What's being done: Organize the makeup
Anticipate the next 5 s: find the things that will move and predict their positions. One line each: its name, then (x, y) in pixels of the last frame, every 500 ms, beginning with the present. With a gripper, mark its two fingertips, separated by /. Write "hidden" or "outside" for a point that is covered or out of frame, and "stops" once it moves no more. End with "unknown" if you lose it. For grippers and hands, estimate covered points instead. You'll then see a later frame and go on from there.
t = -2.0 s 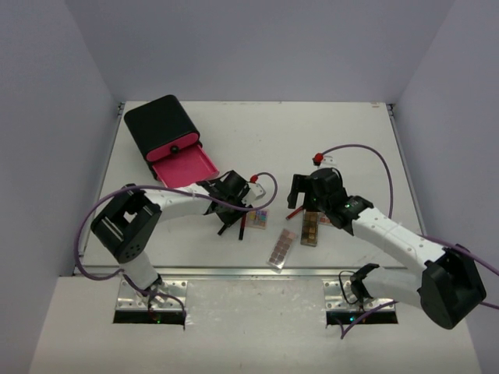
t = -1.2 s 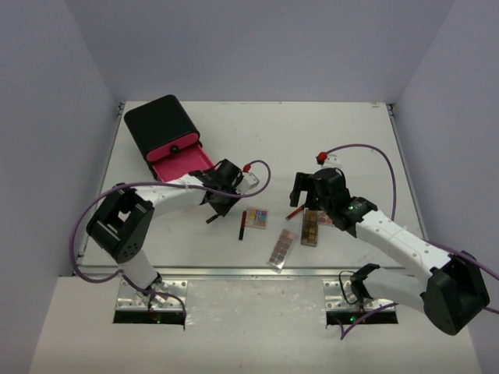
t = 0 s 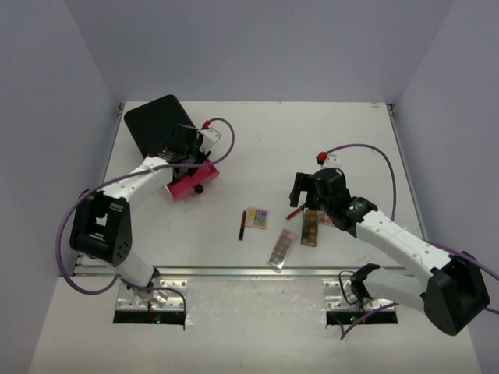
thin black makeup pencil: (183, 177) (188, 186) hidden hidden (188, 186) hidden (188, 186) stops
red lip gloss with black cap: (242, 225) (242, 225) (242, 225) (242, 225) (242, 225) (234, 217) hidden (183, 184) stops
square multicolored eyeshadow palette: (257, 218) (257, 218) (257, 218) (257, 218) (257, 218) (269, 223) stops
robot's left gripper: (185, 160)/(192, 167) (206, 150)/(217, 161) (244, 193)/(253, 211) (238, 223)/(248, 240) (239, 223)/(246, 234) (236, 216)/(236, 217) (234, 165)/(235, 166) (184, 171)/(185, 172) (179, 172)/(187, 180) (183, 149)/(196, 161) (153, 114)/(174, 124)
robot's right gripper: (291, 196)/(317, 197) (292, 197)/(317, 199) (291, 198)/(316, 200) (293, 200)/(319, 202) (295, 201)/(321, 203) (296, 199)/(322, 201) (290, 201)/(316, 203) (280, 204)/(303, 209) (281, 207)/(302, 212) (285, 208)/(303, 212) (288, 202)/(294, 203)

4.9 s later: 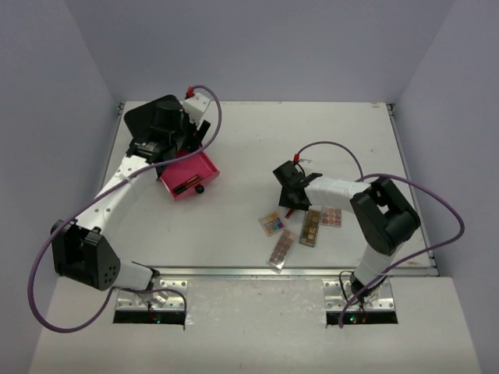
slim red lip gloss tube: (294, 208) (272, 195) (214, 172) (178, 166) (172, 173) (168, 180) (168, 180) (167, 180) (166, 179) hidden hidden
pink drawer with black knob: (185, 171) (185, 171) (185, 171) (185, 171) (186, 172) (186, 172) (185, 172) (184, 170) (181, 167) (171, 154) (168, 146)
robot's left gripper: (173, 124)/(192, 136) (132, 117)/(153, 125) (129, 116)/(150, 123) (132, 115)/(153, 121) (133, 114)/(154, 121) (133, 114)/(154, 121) stops
robot's right gripper: (287, 204)/(299, 206) (284, 195)/(285, 195) (243, 171)/(245, 172) (183, 167)/(184, 167) (171, 163)/(191, 168) (180, 170)/(189, 166) (193, 196)/(208, 185) (196, 200)/(208, 191) (192, 188)/(198, 184) (179, 169)/(185, 166) (171, 158)/(179, 155)

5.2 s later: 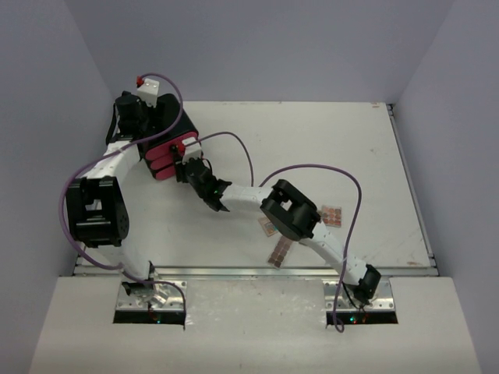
pink drawer with black knob: (171, 153) (171, 153) (171, 153) (171, 153) (171, 153) (177, 162) (184, 174) stops
robot's left gripper: (136, 111)/(155, 117) (135, 111)/(154, 117) (135, 110)/(154, 117) (135, 110)/(154, 117) (135, 110)/(154, 117) (135, 110)/(154, 116) (138, 108)/(157, 114) (145, 109)/(164, 116) (188, 116)/(209, 132) (254, 192)/(261, 217) (266, 212)/(270, 236)
robot's right gripper: (174, 163)/(185, 159) (171, 164)/(184, 160) (176, 173)/(188, 170) (176, 172)/(186, 169) (177, 170)/(183, 168) (183, 178)/(189, 177) (193, 194)/(205, 190) (203, 210)/(225, 199) (256, 191)/(281, 185) (305, 199)/(331, 204) (305, 202)/(330, 207)

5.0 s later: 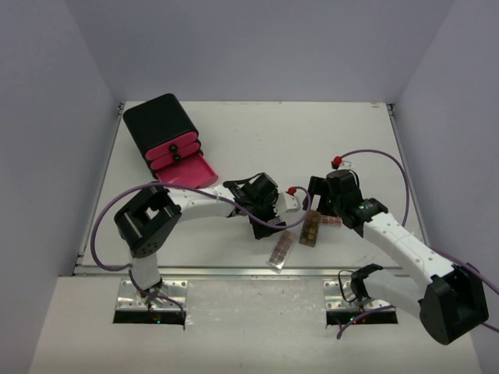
square multicolored eyeshadow palette: (271, 224) hidden hidden hidden hidden hidden hidden hidden (191, 177) stops
robot's left gripper: (265, 211)/(269, 236) (272, 212)/(277, 235) (272, 215)/(277, 231) (258, 208)/(265, 223) (237, 172)/(247, 186) (196, 166)/(208, 178) (188, 163)/(200, 176) (186, 166)/(199, 181) (191, 163)/(205, 179) (196, 129)/(215, 147) (148, 113)/(172, 124)
robot's right gripper: (305, 202)/(330, 207) (306, 200)/(332, 205) (307, 200)/(332, 205) (307, 199)/(332, 204) (307, 199)/(332, 204) (301, 200)/(325, 205) (299, 201)/(324, 205) (299, 201)/(324, 205) (305, 212)/(328, 218) (304, 221)/(325, 227) (301, 220)/(322, 224)

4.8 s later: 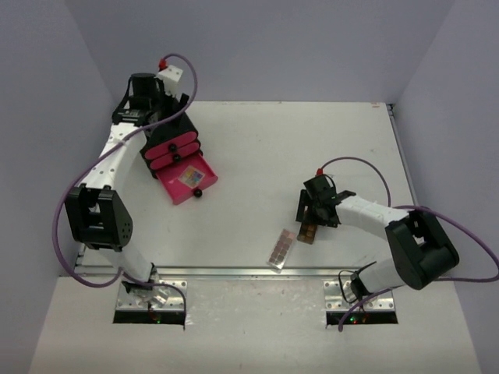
long golden-brown eyeshadow palette: (309, 225) (309, 225) (309, 225) (309, 225) (305, 216) (285, 197) (267, 188) (260, 187) (257, 188) (226, 178) (192, 154)
robot's left gripper: (154, 103)/(179, 116) (213, 135)/(230, 154) (247, 184)/(257, 207) (229, 167)/(244, 187) (229, 168)/(243, 188) (244, 163)/(258, 180) (251, 159)/(267, 168) (255, 165)/(262, 168) (258, 172)/(259, 172) (229, 164)/(230, 165) (191, 137)/(192, 137)
robot's right gripper: (301, 220)/(322, 224) (301, 220)/(324, 223) (299, 218)/(322, 221) (302, 223)/(318, 225) (300, 220)/(312, 220) (280, 194)/(290, 190) (258, 190)/(267, 183) (256, 187)/(265, 180) (254, 190)/(263, 183) (246, 184)/(261, 173) (251, 194)/(265, 184)

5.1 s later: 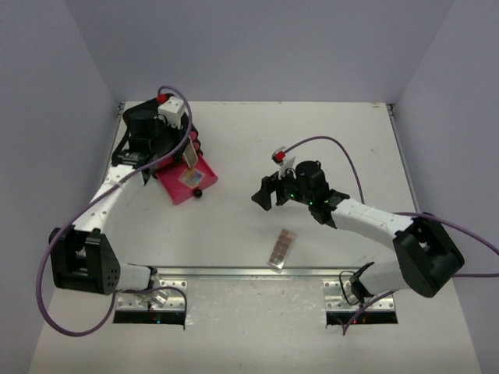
long golden-brown eyeshadow palette: (188, 151) (187, 168) (184, 162) (185, 167) (191, 179) stops
robot's left gripper: (187, 139)/(188, 140) (181, 162)/(182, 162) (175, 153)/(176, 153) (176, 162)/(177, 161) (171, 169)/(186, 165) (171, 153)/(187, 153) (222, 160)/(238, 173) (268, 206)/(281, 229) (275, 237)/(293, 257) (277, 237)/(295, 254) (278, 243)/(286, 252)
robot's right gripper: (252, 197)/(267, 187) (253, 203)/(267, 194) (255, 203)/(269, 193) (257, 205)/(272, 195) (259, 205)/(274, 195) (264, 207)/(280, 197) (310, 196)/(336, 201) (329, 198)/(353, 210) (328, 206)/(352, 218) stops

